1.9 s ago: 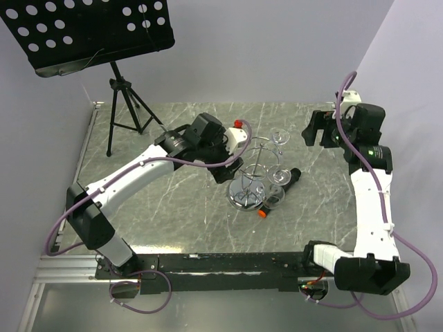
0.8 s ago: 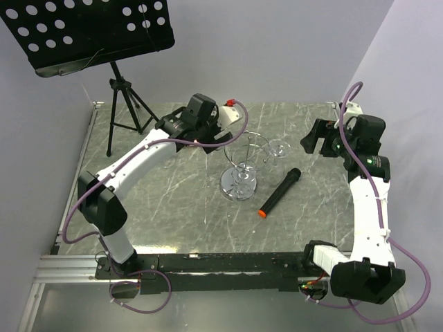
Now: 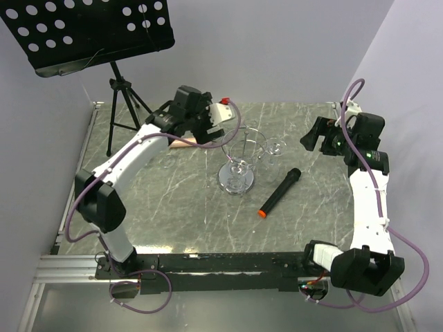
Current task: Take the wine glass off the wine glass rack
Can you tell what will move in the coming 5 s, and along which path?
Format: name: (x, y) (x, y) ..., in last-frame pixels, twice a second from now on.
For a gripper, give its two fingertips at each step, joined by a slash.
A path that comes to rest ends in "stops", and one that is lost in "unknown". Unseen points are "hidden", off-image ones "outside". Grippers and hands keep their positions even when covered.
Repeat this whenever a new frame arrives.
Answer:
robot's left gripper: (204, 111)/(212, 135) (199, 110)/(211, 131) (187, 108)/(202, 126) (185, 146)/(197, 165) (208, 162)/(213, 180) (222, 172)/(224, 187) (233, 174)/(234, 186) (237, 174)/(238, 182) (237, 176)/(238, 181) (238, 177)/(238, 177) (238, 175)/(238, 175)
robot's right gripper: (302, 140)/(323, 143) (301, 138)/(321, 142) (301, 137)/(320, 142) (301, 137)/(320, 140) (305, 137)/(326, 138) (313, 140)/(336, 139) (319, 147)/(343, 145) (322, 148)/(347, 148) (322, 148)/(346, 148) (322, 149)/(346, 148) (320, 151)/(344, 151)

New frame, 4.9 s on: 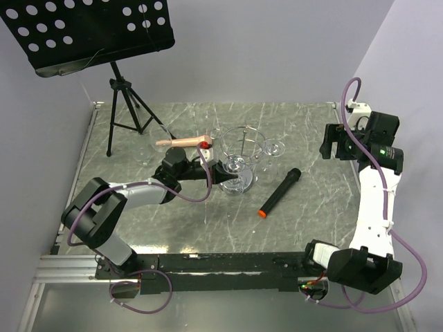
clear wine glass: (234, 176) (234, 176) (234, 176) (231, 177) (219, 178) (192, 151) (175, 137) (169, 137) (164, 136) (162, 137) (161, 138)
robot's left gripper: (238, 175)/(238, 175) (237, 176)/(237, 176) (236, 177)/(236, 177) (236, 178)/(236, 179) (226, 178)/(226, 178) (200, 159)/(200, 159) (180, 131)/(180, 131) (167, 127)/(167, 127) (165, 128)/(165, 128) (162, 131)/(162, 131) (161, 130)/(161, 130)
robot's right gripper: (321, 149)/(345, 149) (319, 152)/(342, 151) (319, 153)/(342, 153) (319, 154)/(342, 154) (319, 153)/(343, 152) (321, 130)/(345, 128) (252, 117)/(269, 93) (217, 171)/(216, 145) (191, 167)/(187, 144) (180, 160)/(178, 138) (175, 162)/(170, 141)

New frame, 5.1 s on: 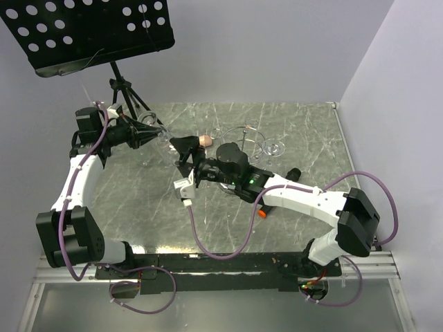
clear wine glass: (161, 138) (160, 138) (165, 137) (176, 136) (184, 137) (184, 136) (184, 137) (188, 143) (190, 147) (185, 146) (183, 145)
robot's left gripper: (161, 130)/(161, 130) (160, 130)/(160, 130) (159, 135)/(159, 121) (159, 133)/(158, 118) (151, 130)/(151, 115) (144, 127)/(144, 113) (141, 128)/(141, 114) (138, 130)/(137, 116) (135, 130)/(134, 115) (133, 132)/(132, 117) (132, 132)/(131, 118)
robot's right gripper: (174, 162)/(170, 141) (173, 161)/(168, 143) (175, 157)/(170, 138) (178, 150)/(174, 131) (181, 140)/(180, 119) (182, 143)/(182, 122) (185, 145)/(188, 126) (178, 148)/(183, 130) (180, 147)/(186, 131) (174, 142)/(181, 126) (174, 142)/(181, 126)

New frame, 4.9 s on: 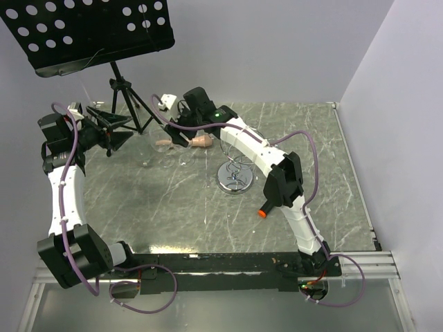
robot's left gripper: (132, 132)/(131, 118) (132, 134)/(131, 119) (133, 131)/(134, 117) (178, 119)/(189, 122) (209, 130)/(218, 146) (210, 125)/(220, 144) (211, 113)/(221, 131) (208, 110)/(219, 128) (192, 111)/(207, 129) (181, 107)/(199, 123) (179, 106)/(197, 122)
robot's right gripper: (174, 142)/(181, 127) (173, 137)/(185, 119) (174, 122)/(189, 104) (246, 93)/(270, 74) (300, 137)/(323, 134) (297, 146)/(319, 143) (292, 156)/(312, 150) (283, 173)/(299, 163) (279, 174)/(291, 162) (269, 172)/(277, 157) (262, 170)/(269, 157)

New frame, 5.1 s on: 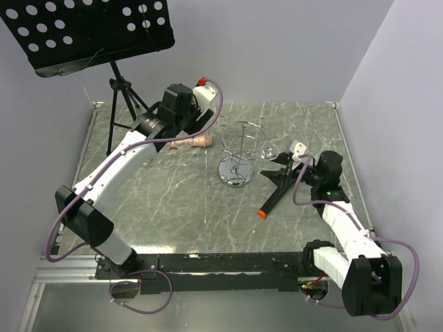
clear wine glass: (264, 164) (264, 164) (264, 164) (265, 165) (266, 167) (270, 172) (272, 170) (275, 161) (281, 146) (267, 122) (248, 114)
robot's left gripper: (178, 106)/(196, 122) (177, 106)/(195, 122) (177, 105)/(195, 121) (177, 106)/(195, 122) (176, 104)/(195, 120) (177, 107)/(196, 122) (178, 109)/(196, 124) (178, 108)/(197, 123) (183, 117)/(201, 140) (217, 130)/(222, 156) (232, 126)/(237, 145)
robot's right gripper: (261, 171)/(268, 157) (260, 169)/(267, 158) (256, 168)/(260, 160) (257, 161)/(259, 158) (261, 165)/(263, 162) (267, 168)/(269, 166) (265, 166)/(267, 164) (268, 159)/(270, 157) (275, 137)/(277, 136) (264, 106)/(265, 107) (243, 104)/(244, 106)

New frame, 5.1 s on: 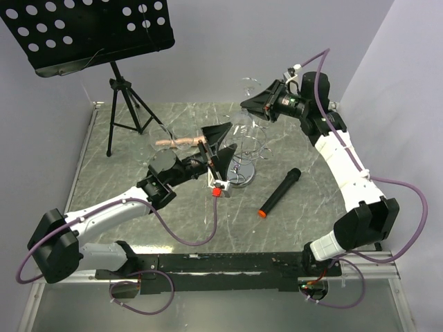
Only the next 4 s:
clear wine glass: (246, 114) (239, 115) (234, 116) (233, 116) (228, 114) (190, 113) (158, 139) (144, 155) (122, 162)
robot's left gripper: (232, 125)/(237, 145) (235, 125)/(240, 142) (239, 127)/(242, 143) (242, 128)/(243, 142) (240, 124)/(243, 138) (209, 111)/(219, 127) (155, 125)/(175, 143) (147, 147)/(168, 158) (113, 146)/(135, 146)
robot's right gripper: (242, 104)/(243, 106) (236, 104)/(237, 105) (232, 106)/(233, 108) (231, 106)/(232, 108) (227, 99)/(236, 108) (242, 89)/(251, 100) (263, 95)/(274, 105) (268, 104)/(284, 111) (270, 106)/(288, 111)

